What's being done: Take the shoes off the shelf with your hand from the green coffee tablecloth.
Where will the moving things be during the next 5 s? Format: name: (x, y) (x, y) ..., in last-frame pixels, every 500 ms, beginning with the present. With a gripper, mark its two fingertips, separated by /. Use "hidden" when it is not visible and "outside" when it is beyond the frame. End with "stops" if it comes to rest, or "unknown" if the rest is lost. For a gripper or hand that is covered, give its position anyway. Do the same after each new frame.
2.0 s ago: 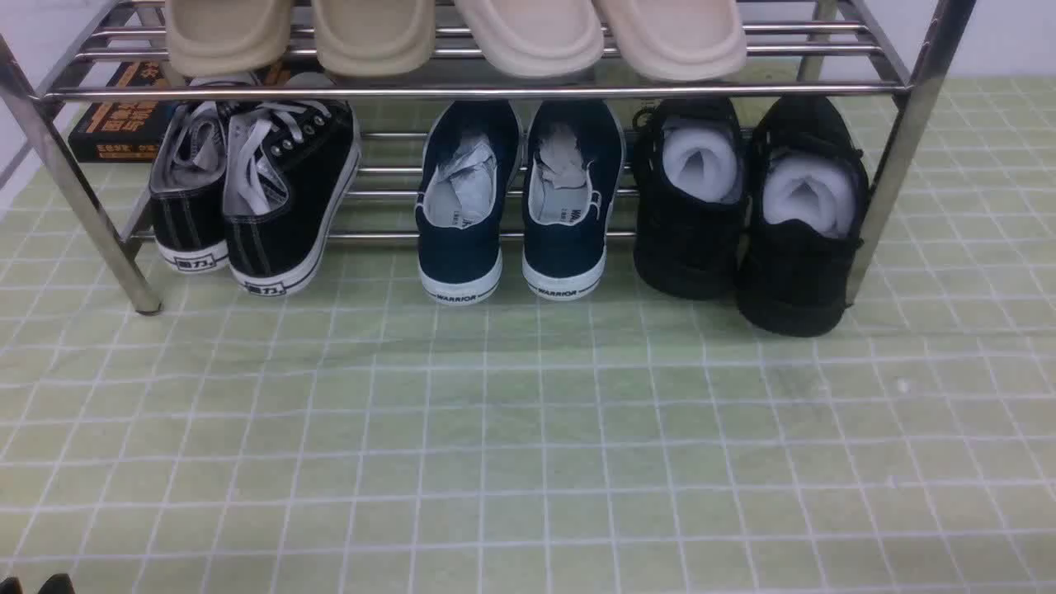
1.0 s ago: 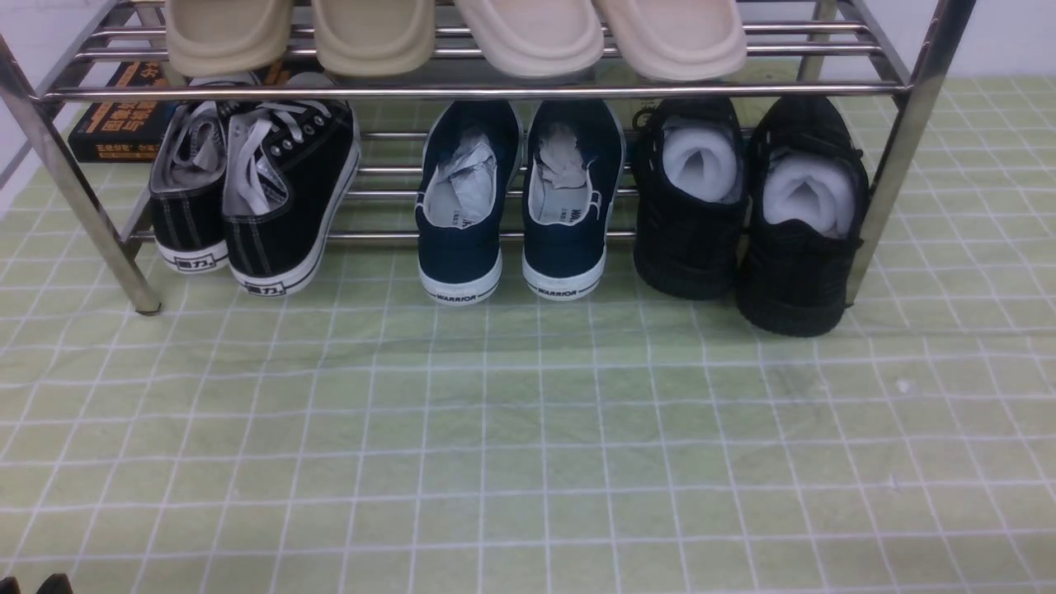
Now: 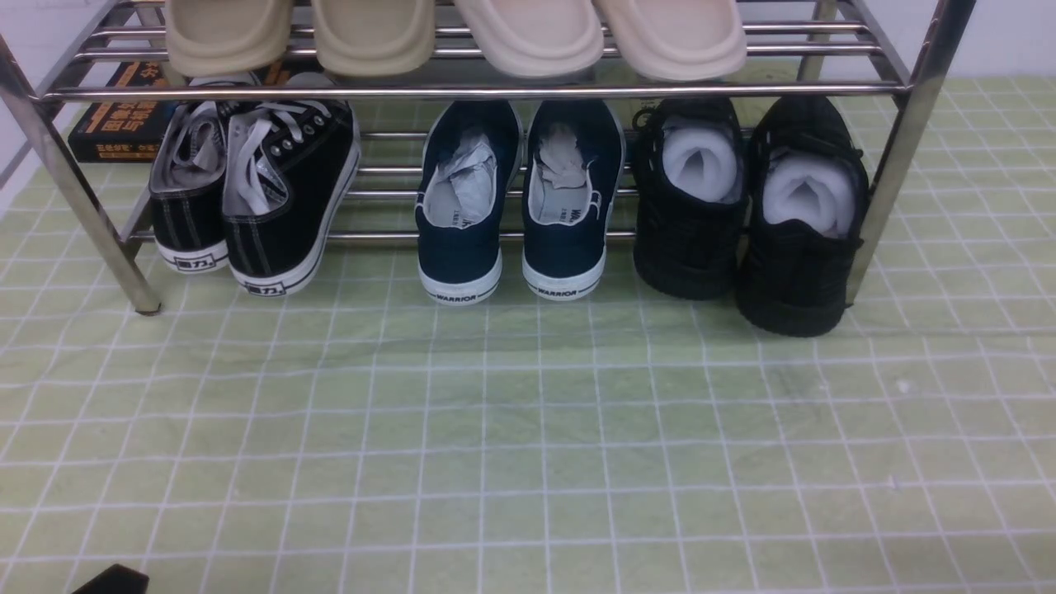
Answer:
black canvas sneaker with white laces: (292, 188) (292, 188) (292, 188) (292, 188) (292, 188) (292, 188) (292, 188) (288, 193) (259, 202) (239, 222) (340, 324)
robot's left gripper: outside/(121, 583) (70, 545)/(71, 527) (64, 405)/(64, 405) (127, 260)/(187, 231) (256, 202)/(312, 173) (270, 176)/(332, 173) (266, 212)/(323, 217) (305, 221)/(307, 221) (254, 186)/(256, 185) (310, 191)/(314, 191) (442, 468)/(445, 469)

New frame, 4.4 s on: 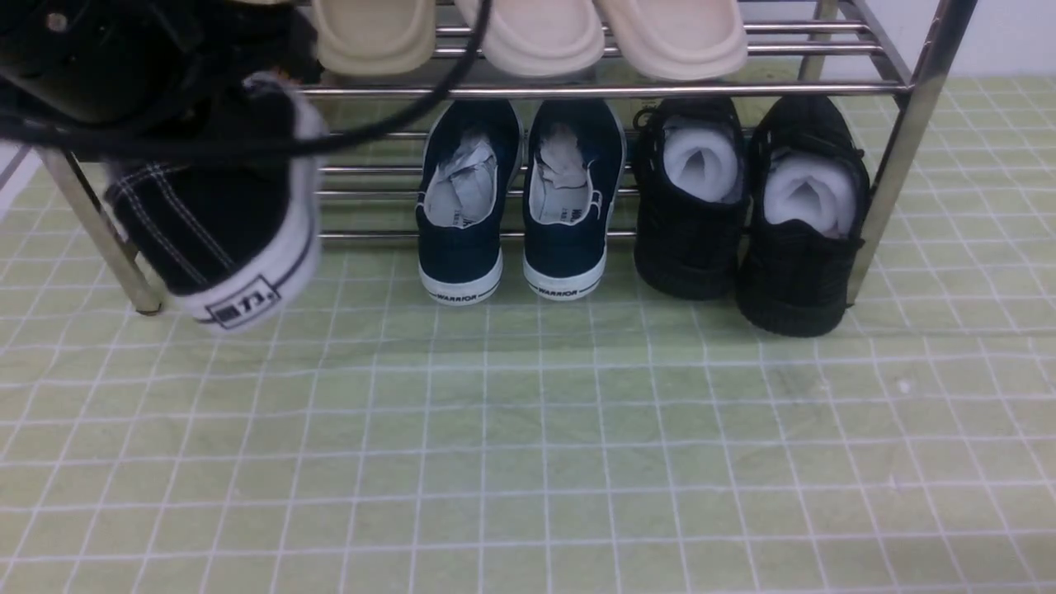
black canvas sneaker with white laces: (219, 201) (320, 304) (420, 406) (507, 490) (533, 497) (527, 495) stops
robot's left gripper: (260, 160)/(264, 159) (430, 405)/(433, 405) (473, 528)/(477, 528) (558, 514)/(561, 514) (584, 521)/(587, 521) (577, 549)/(602, 551) (463, 407)/(504, 418) (147, 291)/(148, 291) (97, 178)/(109, 174) (124, 185)/(191, 168) (128, 181)/(194, 171)

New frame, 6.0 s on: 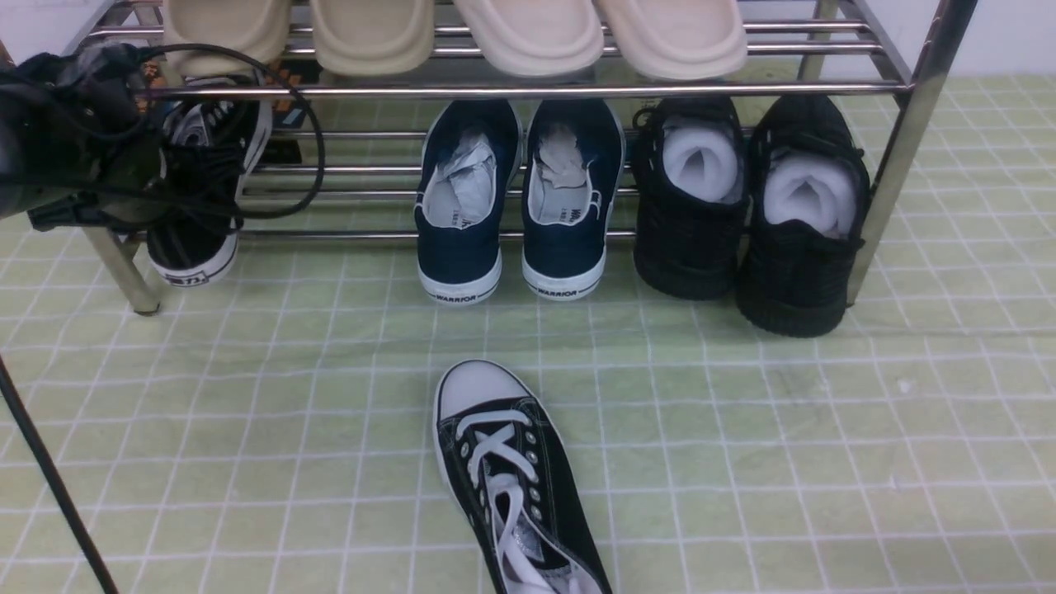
black canvas sneaker with white laces: (206, 185) (198, 244) (201, 413) (282, 474) (364, 500) (372, 499) (379, 499) stops
robot's left gripper: (158, 208)/(172, 205) (141, 265)/(156, 260) (111, 368)/(131, 363) (221, 455)/(242, 450) (347, 488)/(366, 485) (380, 552)/(399, 552) outside (253, 511)/(279, 516) (221, 557)/(222, 557) (320, 552)/(321, 554) outside

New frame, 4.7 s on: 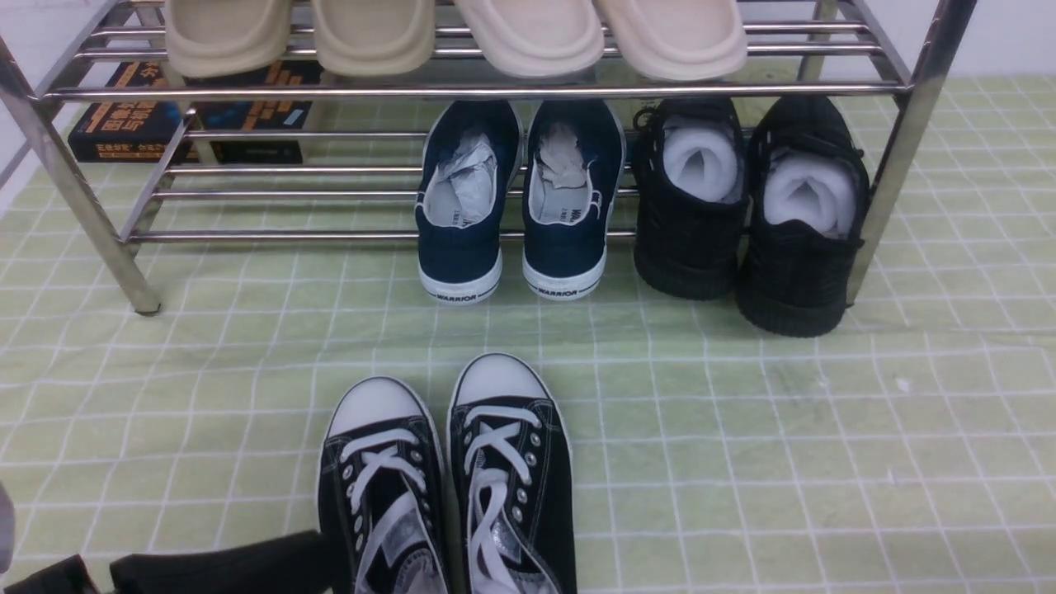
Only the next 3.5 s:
robot's left gripper: (319, 558)/(321, 560) outside outside outside outside stops

